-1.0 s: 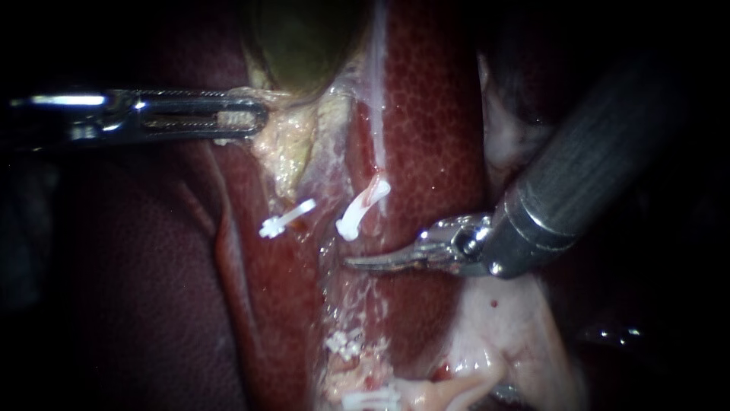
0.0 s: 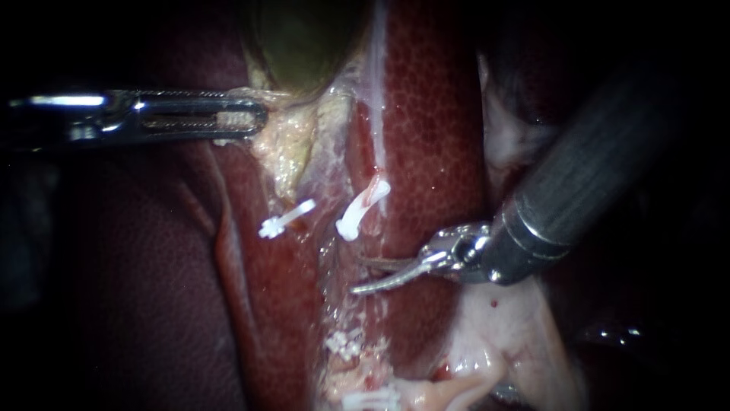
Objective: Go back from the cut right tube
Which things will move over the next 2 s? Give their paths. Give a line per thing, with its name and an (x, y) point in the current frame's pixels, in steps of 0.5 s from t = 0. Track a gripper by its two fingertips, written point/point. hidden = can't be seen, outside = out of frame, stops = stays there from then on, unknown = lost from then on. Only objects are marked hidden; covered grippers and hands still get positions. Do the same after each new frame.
gallbladder with clipped duct: (301, 87) (301, 87) (301, 87) (308, 93) (314, 98)
left gripper: (266, 110)/(266, 121) (266, 110)/(266, 121) (266, 111)/(266, 122) (288, 129)/(288, 141) (308, 145)/(308, 157)
right gripper: (362, 261)/(351, 291) (375, 272)/(383, 314) (429, 219)/(439, 274) (436, 210)/(445, 268) (438, 206)/(445, 265)

